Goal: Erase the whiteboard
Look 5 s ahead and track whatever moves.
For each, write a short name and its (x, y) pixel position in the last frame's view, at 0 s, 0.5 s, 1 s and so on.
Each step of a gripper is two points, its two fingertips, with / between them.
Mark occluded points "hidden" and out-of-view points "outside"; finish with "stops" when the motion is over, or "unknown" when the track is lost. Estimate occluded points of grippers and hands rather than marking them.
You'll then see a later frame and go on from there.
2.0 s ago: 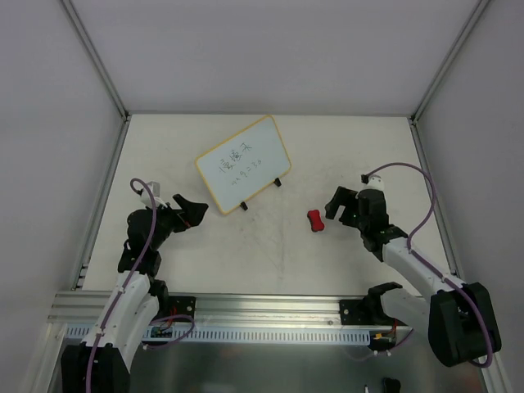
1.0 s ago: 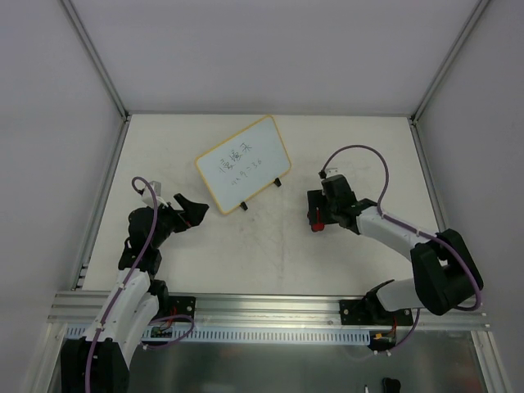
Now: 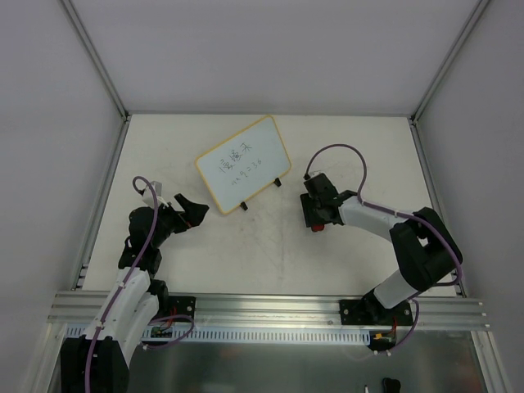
red bone-shaped eraser: (315, 220) (314, 219) (309, 212) (293, 190) (273, 171) (259, 163) (249, 158) (242, 163) (231, 167) (227, 172) (221, 172)
left gripper: (209, 206)/(178, 195) (209, 206)/(178, 194) (212, 202)/(181, 193) (204, 191)/(172, 185) (205, 184)/(170, 174) (209, 175)/(180, 165) (212, 168)/(195, 161) (211, 168)/(196, 162) stops
right gripper: (307, 226)/(323, 223) (308, 223)/(319, 220) (304, 214)/(315, 212) (290, 191)/(299, 191) (271, 173)/(279, 171) (257, 165)/(265, 162) (247, 161)/(255, 157) (239, 165)/(247, 162) (229, 169)/(237, 166) (225, 174)/(233, 171) (219, 175)/(226, 171)

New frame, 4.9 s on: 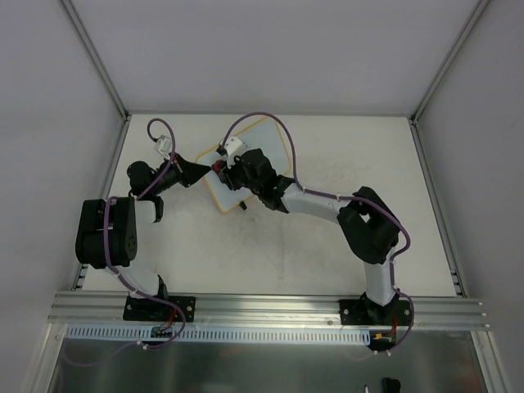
red bone-shaped eraser: (221, 172) (219, 170) (236, 150) (261, 130) (243, 145) (212, 174) (224, 166) (257, 137) (261, 145) (258, 153) (225, 177)
right gripper: (219, 175)/(227, 171) (217, 174)/(225, 169) (234, 153)/(242, 149) (258, 133)/(266, 131) (241, 148)/(248, 145) (210, 177)/(218, 173) (221, 169)/(229, 166) (254, 140)/(262, 137) (259, 147)/(267, 145) (255, 155)/(263, 152) (222, 180)/(231, 177)

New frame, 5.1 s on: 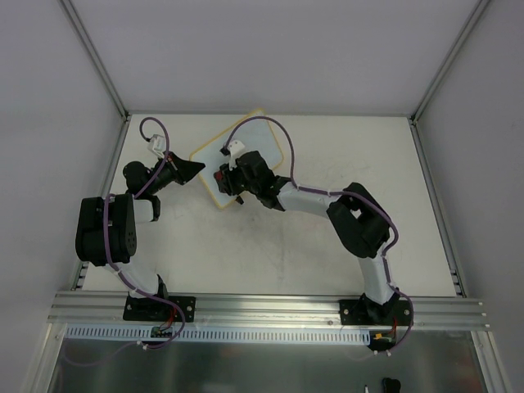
red bone-shaped eraser: (220, 181) (221, 185) (247, 164) (249, 161) (224, 184) (226, 210) (262, 219) (306, 225) (314, 230) stops
left gripper: (206, 165)/(195, 163) (206, 165)/(195, 163) (206, 165)/(195, 163) (206, 165)/(196, 163) (206, 165)/(196, 163) (206, 165)/(196, 163) (206, 165)/(196, 163) (206, 165)/(196, 163) (207, 166)/(192, 162) (207, 170)/(180, 162) (202, 186)/(182, 182)
right gripper: (218, 183)/(226, 180) (219, 187)/(227, 184) (245, 166)/(253, 163) (247, 162)/(255, 160) (221, 185)/(229, 182) (223, 211)/(232, 208) (259, 219)/(267, 216) (301, 225)/(311, 223) (306, 232)/(322, 228) (305, 229)/(321, 225) (308, 221)/(322, 218)

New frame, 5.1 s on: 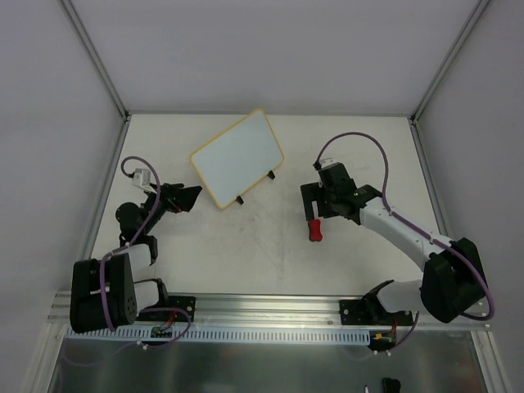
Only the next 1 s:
left gripper: (201, 188)/(182, 185) (194, 196)/(171, 192) (193, 205)/(167, 201)
right gripper: (309, 219)/(323, 217) (316, 224)/(331, 224) (315, 228)/(330, 229)

